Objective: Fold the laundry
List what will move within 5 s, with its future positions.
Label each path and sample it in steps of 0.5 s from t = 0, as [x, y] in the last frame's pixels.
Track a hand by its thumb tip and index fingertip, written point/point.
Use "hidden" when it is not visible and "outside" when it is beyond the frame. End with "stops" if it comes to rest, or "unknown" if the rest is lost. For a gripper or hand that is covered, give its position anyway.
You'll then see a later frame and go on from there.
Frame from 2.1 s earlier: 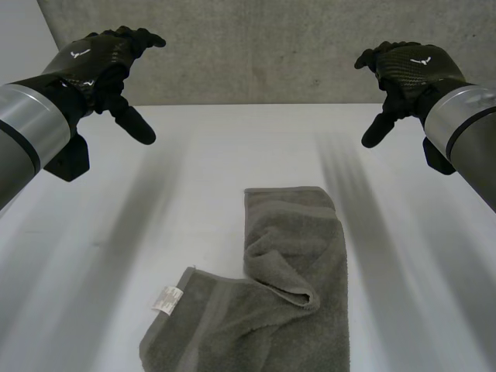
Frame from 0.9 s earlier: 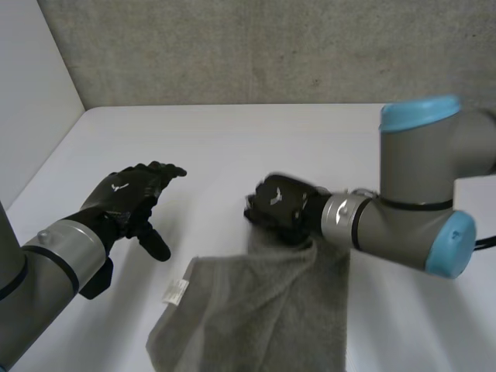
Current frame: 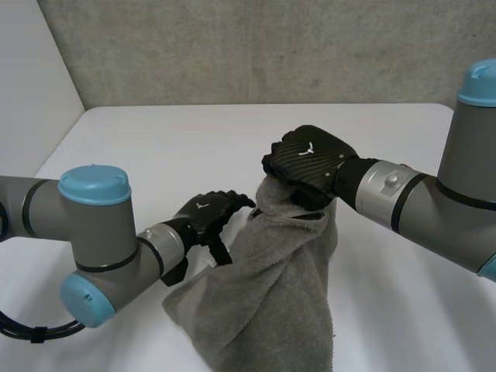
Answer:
gray towel: [265, 288] [269, 283] [275, 60] [291, 205] [293, 208] [291, 208] [289, 206] [290, 206] [291, 206] [288, 206] [287, 205]
left robot hand: [227, 264]/[253, 205] [243, 245]/[253, 208] [181, 51]/[188, 23] [187, 232]/[198, 209] [168, 211]/[181, 188] [167, 216]/[180, 192] [156, 216]/[168, 193] [155, 216]/[166, 194] [153, 213]/[165, 191] stops
right robot hand: [298, 202]/[267, 170] [299, 188]/[271, 157] [341, 50]/[322, 33] [355, 244]/[334, 202] [374, 198]/[342, 154] [363, 202]/[335, 170] [372, 208]/[346, 176] [382, 200]/[357, 174] [389, 199]/[371, 176] [360, 223]/[342, 199] [362, 228]/[344, 206]

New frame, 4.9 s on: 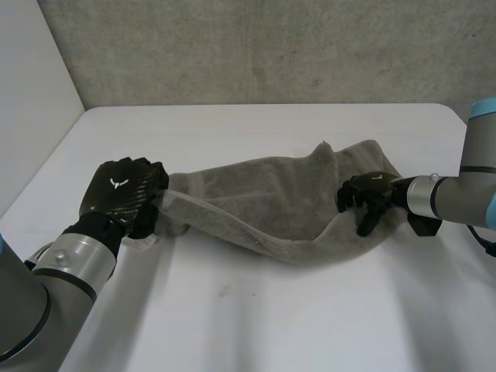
gray towel: [287, 205] [287, 205] [263, 174] [275, 147] [281, 150] [283, 174] [285, 194] [283, 193] [283, 192] [278, 184] [276, 190]
left robot hand: [153, 212]/[164, 188] [151, 206]/[163, 184] [113, 153]/[124, 129] [136, 94]/[146, 71] [145, 105]/[154, 84] [143, 163]/[152, 143] [140, 208]/[150, 188] [136, 199]/[146, 179] [134, 195]/[144, 175] [128, 185]/[138, 164] [126, 183]/[138, 161]
right robot hand: [362, 233]/[342, 209] [364, 206]/[351, 193] [450, 163]/[436, 146] [428, 96]/[414, 72] [413, 110]/[398, 79] [405, 176]/[388, 141] [400, 233]/[380, 194] [409, 254]/[388, 217] [408, 248]/[393, 226] [434, 207]/[425, 194] [461, 173]/[449, 156]

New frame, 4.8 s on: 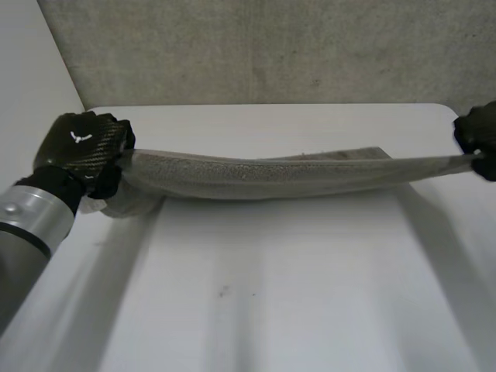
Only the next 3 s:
gray towel: [271, 175] [283, 213] [286, 220] [285, 215] [284, 214] [294, 216] [310, 220]
left robot hand: [118, 170]/[129, 148] [138, 202]/[152, 181] [156, 198]/[177, 158] [158, 201]/[185, 136] [153, 214]/[179, 140] [152, 217]/[175, 141] [150, 215]/[174, 139]
right robot hand: [475, 165]/[467, 151] [440, 184]/[421, 164] [408, 178]/[386, 138] [417, 215]/[392, 161] [437, 239]/[420, 204] [450, 205]/[442, 190] [461, 164]/[453, 147]

